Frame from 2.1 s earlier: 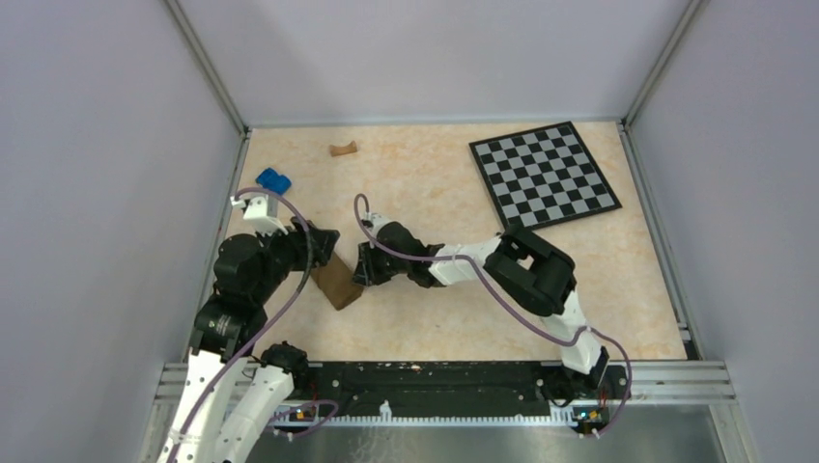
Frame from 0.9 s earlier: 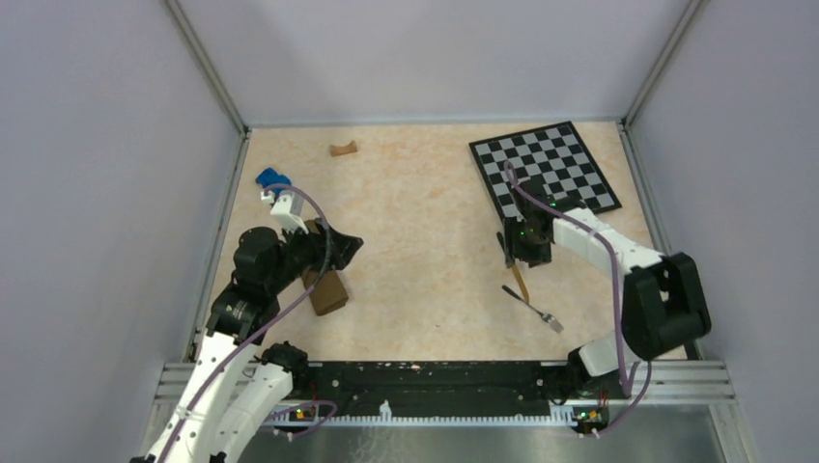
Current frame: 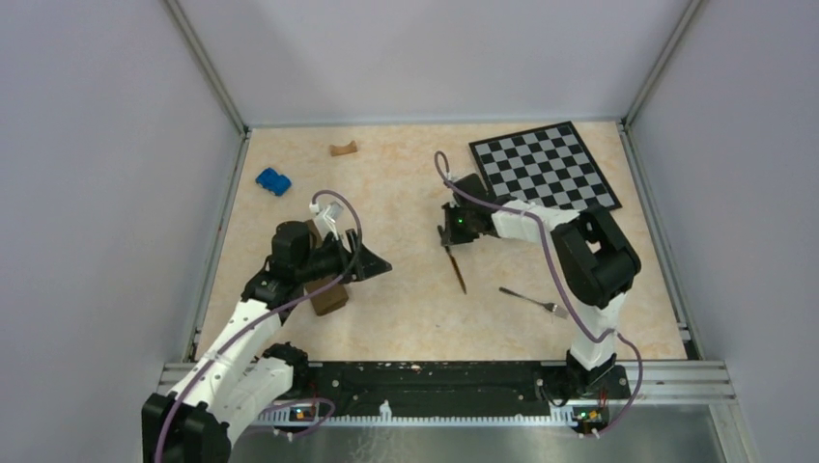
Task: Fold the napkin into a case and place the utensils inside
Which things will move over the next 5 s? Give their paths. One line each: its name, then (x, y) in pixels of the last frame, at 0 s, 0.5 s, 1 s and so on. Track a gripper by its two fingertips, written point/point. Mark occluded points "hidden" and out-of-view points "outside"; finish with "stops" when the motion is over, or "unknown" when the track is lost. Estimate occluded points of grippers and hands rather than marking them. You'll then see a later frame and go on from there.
gold knife with dark handle: (452, 260) (396, 227) (395, 247) (393, 250) (386, 254) (345, 279) (322, 291) (321, 282) (317, 272) stops
robot's left gripper: (377, 267)/(391, 265) (391, 270)/(402, 266) (397, 271)/(403, 267) (398, 265)/(401, 264) (390, 269)/(392, 268) (337, 302)/(340, 300) (330, 312)/(334, 310) (331, 298)/(334, 296) (326, 293)/(329, 291) stops
robot's right gripper: (447, 242)/(447, 242) (395, 228)/(395, 229) (389, 224)/(389, 224) (387, 227)/(387, 227) (387, 230)/(391, 233) (423, 236)/(434, 236) (427, 243)/(438, 243) (425, 244)/(435, 244) (384, 278)/(393, 280) (351, 283)/(359, 285) (340, 290)/(340, 290)

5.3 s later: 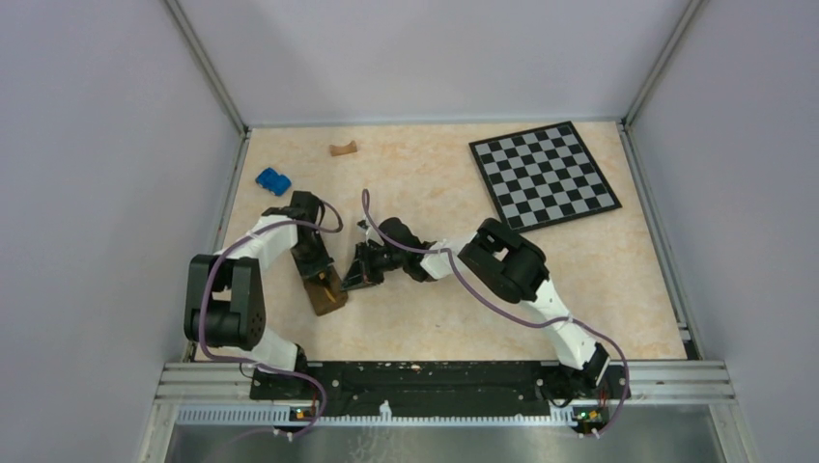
silver fork: hidden hidden hidden (534, 302) (534, 302) (534, 302) (513, 295) (481, 284) (452, 275) hidden (434, 268)
robot's left gripper: (324, 282)/(327, 281) (324, 278)/(327, 276) (320, 278)/(333, 272) (328, 245)/(351, 237) (365, 245)/(379, 242) (384, 252)/(394, 253) (387, 260)/(397, 262) (388, 261)/(397, 262) (378, 261)/(392, 259) (368, 260)/(383, 255) (376, 275)/(391, 266)
robot's right gripper: (340, 290)/(340, 290) (340, 290)/(340, 290) (340, 290)/(340, 290) (362, 281)/(374, 280) (479, 281)/(507, 269) (542, 275)/(571, 293) (544, 292)/(568, 311) (483, 294)/(504, 305) (443, 280)/(469, 275) (464, 289)/(473, 285) (456, 288)/(456, 288)

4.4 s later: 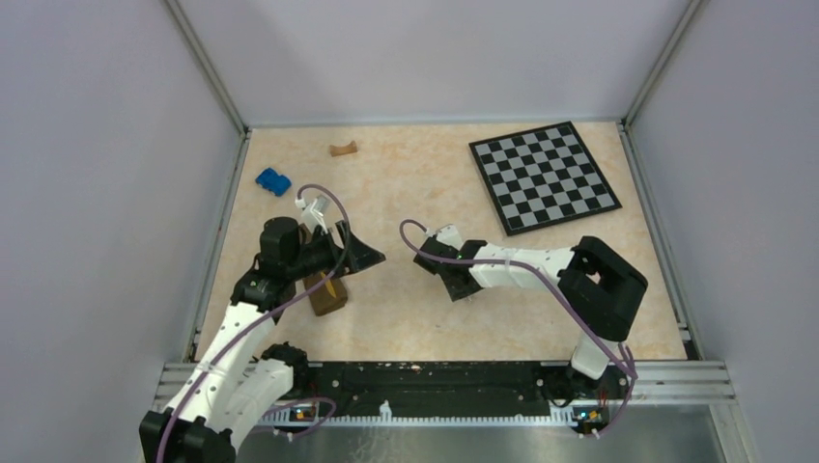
silver fork: hidden (440, 270) (391, 254) (387, 252) (384, 251) (381, 251) (359, 263) (335, 276) (323, 284) (321, 287) (319, 279)
robot's left gripper: (368, 260)/(383, 255) (376, 274)/(390, 266) (388, 272)/(404, 262) (385, 262)/(396, 255) (385, 256)/(390, 253) (384, 255)/(385, 254) (361, 257)/(361, 257) (326, 283)/(326, 283) (329, 305)/(329, 305) (324, 303)/(324, 303) (320, 295)/(320, 295)
robot's right gripper: (463, 290)/(473, 285) (456, 288)/(456, 288) (397, 277)/(397, 277) (390, 275)/(390, 275) (388, 277)/(388, 277) (386, 276)/(386, 276) (378, 272)/(392, 272) (352, 287)/(363, 288) (346, 297)/(356, 298) (343, 299)/(352, 299) (335, 301)/(342, 301)

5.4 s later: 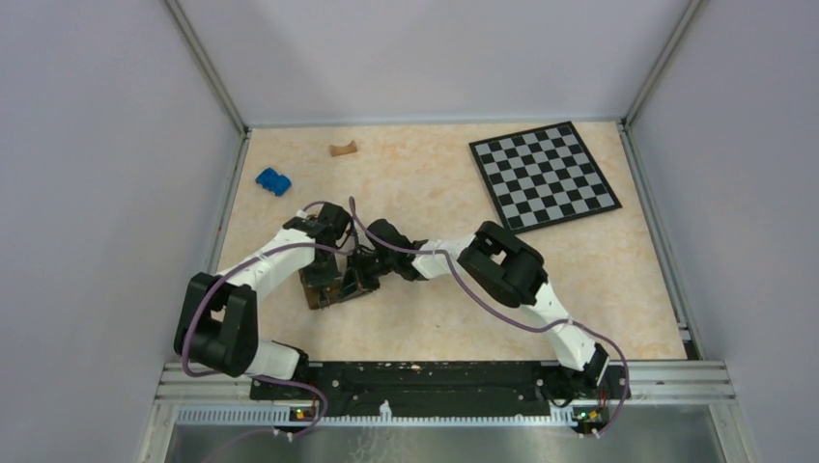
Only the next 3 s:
silver fork: (316, 271) (314, 262) (313, 259) stops
robot's left gripper: (320, 288)/(320, 288) (316, 280)/(316, 280) (313, 273)/(313, 273) (310, 269)/(310, 269) (306, 267)/(311, 266) (309, 257)/(333, 249) (296, 156)/(332, 175)
robot's right gripper: (337, 301)/(337, 301) (338, 301)/(338, 301) (338, 300)/(338, 300) (338, 299)/(338, 299) (339, 298)/(339, 298) (347, 295)/(361, 293) (478, 189)/(518, 174)

